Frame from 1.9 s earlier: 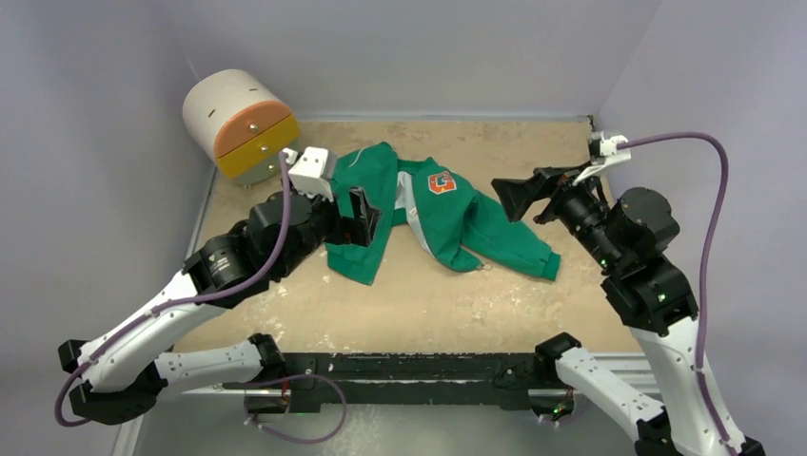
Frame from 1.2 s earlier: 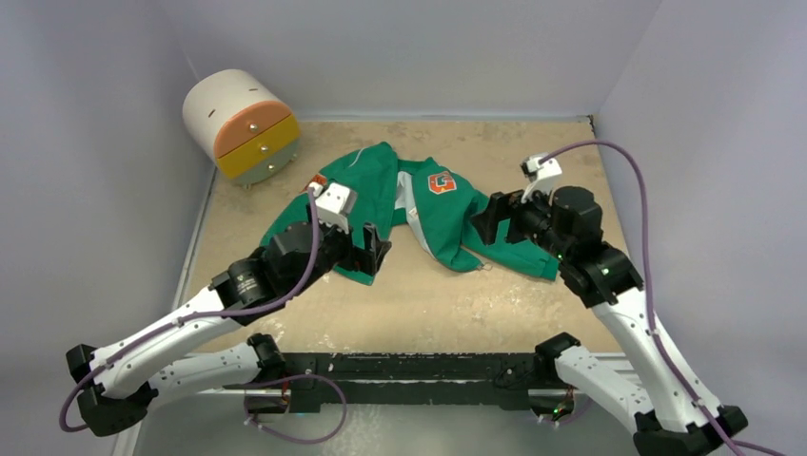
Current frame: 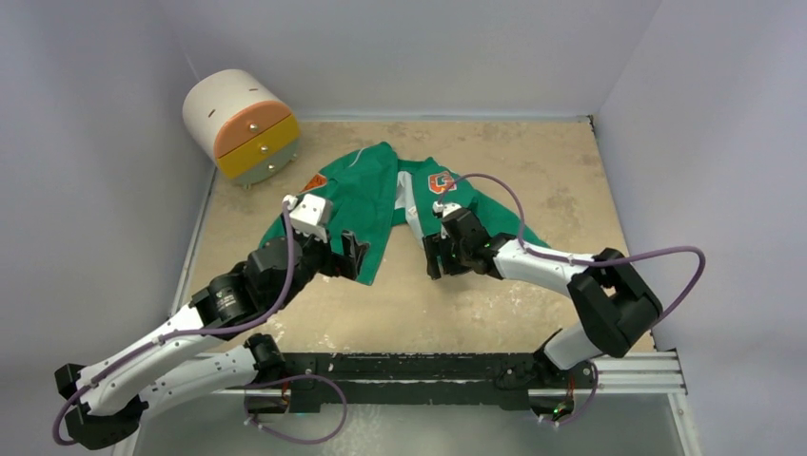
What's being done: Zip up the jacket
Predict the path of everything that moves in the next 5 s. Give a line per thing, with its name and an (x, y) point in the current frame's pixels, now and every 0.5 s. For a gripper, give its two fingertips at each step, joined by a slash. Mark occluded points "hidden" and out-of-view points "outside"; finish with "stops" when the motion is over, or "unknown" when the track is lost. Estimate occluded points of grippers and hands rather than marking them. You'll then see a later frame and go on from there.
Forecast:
green jacket: (402, 213) (402, 213) (397, 214) (392, 224) (390, 229) (390, 230) (389, 232) (385, 238) (382, 241) stops
robot's left gripper: (328, 229)/(366, 242) (327, 228)/(364, 242) (329, 230)/(368, 239) (362, 254)/(396, 254) (383, 258)/(410, 253) (413, 261)/(414, 261) (403, 236)/(404, 236) (412, 218)/(412, 218) stops
robot's right gripper: (429, 270)/(453, 262) (437, 257)/(437, 257) (405, 250)/(405, 250) (398, 268)/(398, 268) (398, 274)/(398, 274) (397, 279)/(397, 279) (409, 284)/(422, 275) (406, 299)/(421, 293) (387, 282)/(396, 273) (385, 271)/(387, 262) (394, 274)/(395, 270)

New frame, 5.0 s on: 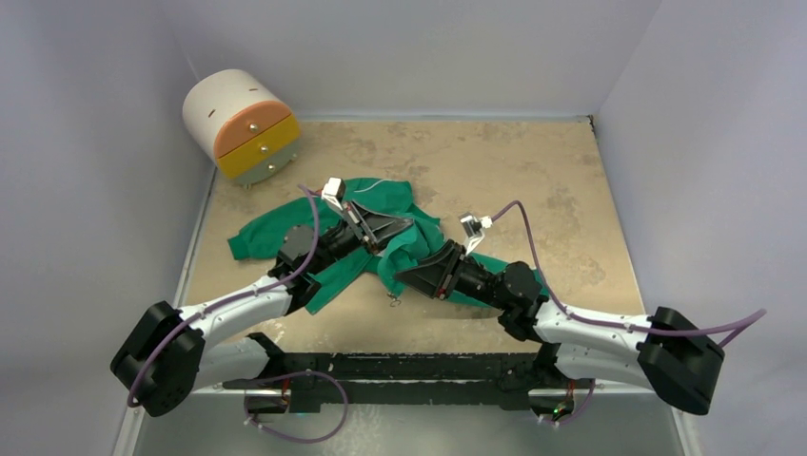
robot's left gripper: (411, 220)/(411, 219) (412, 223)/(412, 223) (391, 216)/(401, 208) (380, 247)/(394, 241) (389, 266)/(401, 263) (399, 266)/(399, 266) (406, 261)/(406, 261) (407, 268)/(407, 268) stops
robot's right gripper: (394, 274)/(394, 271) (388, 278)/(388, 278) (409, 272)/(409, 272) (407, 275)/(407, 275) (402, 274)/(402, 274) (399, 277)/(399, 277) (400, 286)/(404, 278) (397, 288)/(399, 276) (399, 288)/(401, 278) (391, 295)/(392, 287) (395, 296)/(395, 291)

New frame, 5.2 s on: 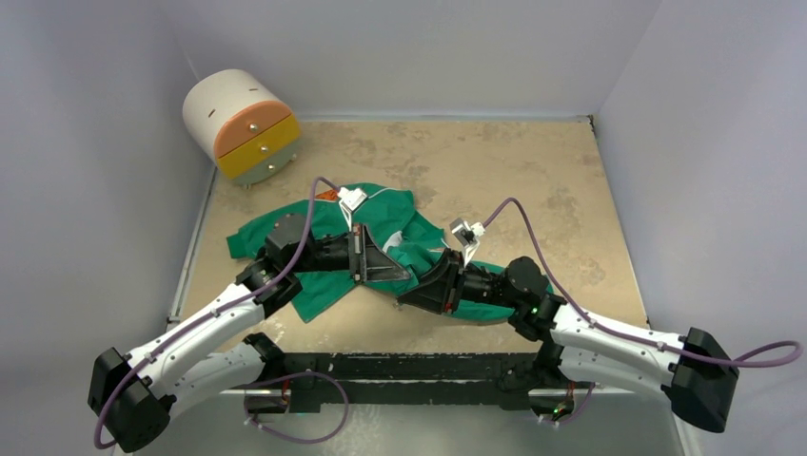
green jacket: (380, 252) (380, 252) (380, 252) (382, 252) (394, 250) stops
robot's left gripper: (409, 273)/(409, 273) (409, 273)/(409, 273) (407, 267)/(411, 267) (361, 238)/(378, 239) (334, 278)/(356, 276) (323, 314)/(347, 307) (333, 321)/(357, 313) (324, 324)/(347, 312) (350, 304)/(362, 293) (370, 305)/(381, 292) (383, 304)/(393, 294)
robot's right gripper: (397, 297)/(398, 293) (397, 295)/(397, 295) (402, 290)/(402, 290) (426, 264)/(426, 264) (471, 207)/(472, 207) (483, 200)/(484, 200) (478, 205)/(478, 205) (475, 207)/(476, 207) stops

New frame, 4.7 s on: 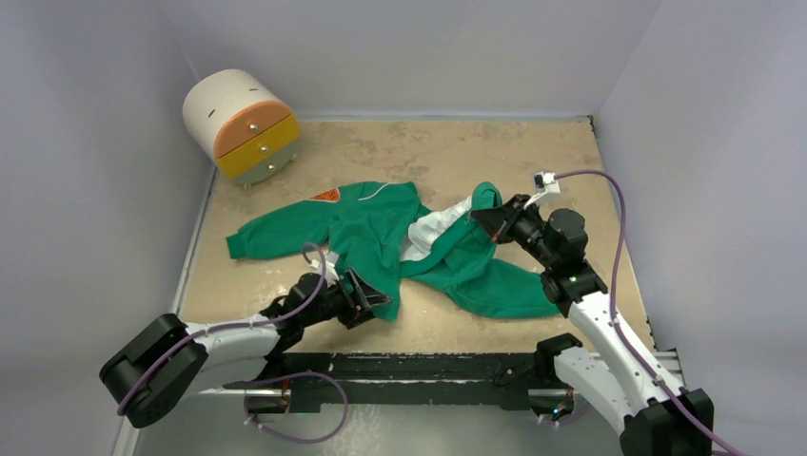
robot's left gripper: (378, 310)/(390, 298) (384, 301)/(392, 291) (385, 287)/(390, 276) (378, 302)/(387, 290) (381, 307)/(388, 299) (394, 305)/(396, 303) (396, 297)/(396, 297) (394, 235)/(394, 235) (392, 192)/(393, 192) (384, 181)/(384, 181) (387, 185)/(387, 185)
robot's right gripper: (474, 210)/(474, 210) (474, 212)/(475, 212) (475, 213)/(475, 213) (474, 214)/(475, 214) (474, 216)/(474, 216) (475, 216)/(475, 216) (473, 218)/(473, 218) (460, 225)/(460, 225) (441, 221)/(441, 221) (421, 211)/(420, 211) (407, 209)/(407, 209)

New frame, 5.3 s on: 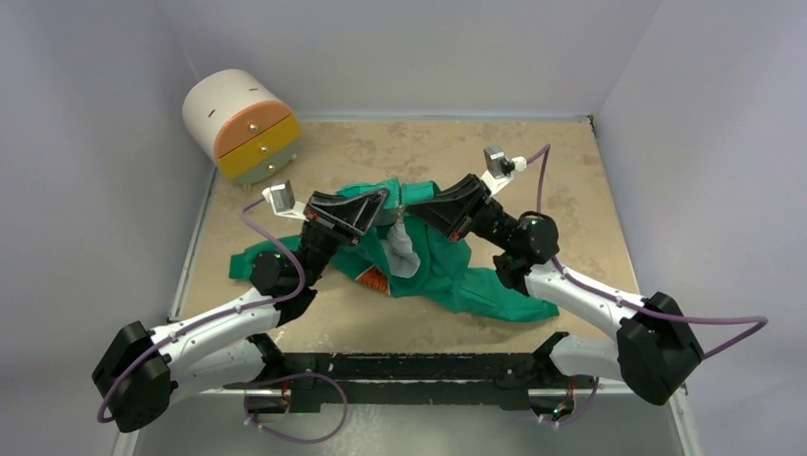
robot's left gripper: (385, 187)/(385, 187) (384, 187)/(384, 187) (385, 192)/(385, 193) (386, 194)/(386, 195) (386, 197)/(386, 198) (387, 200)/(388, 200) (392, 204)/(393, 204) (395, 205)/(396, 206) (398, 206)/(399, 207) (396, 210)/(397, 211) (405, 221)/(406, 222)
robot's right gripper: (406, 204)/(406, 204) (402, 203)/(402, 202) (402, 196)/(401, 196) (397, 194)/(397, 194) (393, 187)/(393, 187) (396, 186)/(396, 186) (395, 185)/(395, 185) (393, 188)/(393, 188) (394, 186)/(394, 186) (393, 187)/(394, 187) (406, 202)/(406, 202)

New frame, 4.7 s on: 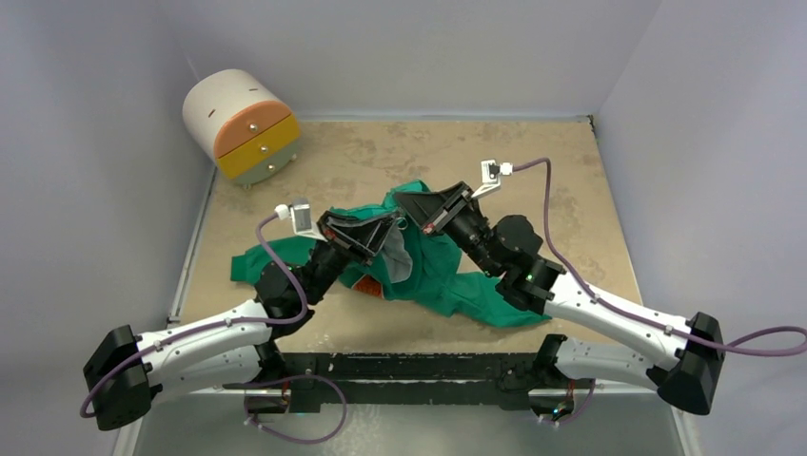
green jacket: (395, 257) (395, 265) (395, 274) (395, 276) stops
robot's left gripper: (398, 213)/(399, 214) (408, 226)/(409, 227) (408, 233)/(409, 233) (409, 236)/(409, 237) (405, 225)/(406, 225) (396, 221)/(397, 221) (393, 224)/(394, 224) (393, 224)/(394, 224) (395, 225)/(396, 225) stops
robot's right gripper: (397, 191)/(397, 191) (407, 207)/(409, 208) (425, 237)/(432, 241) (423, 288)/(432, 277) (410, 268)/(423, 242) (417, 256)/(429, 222) (402, 260)/(407, 229) (390, 263)/(393, 242) (396, 249)/(398, 239) (395, 246)/(395, 245) (399, 252)/(399, 252)

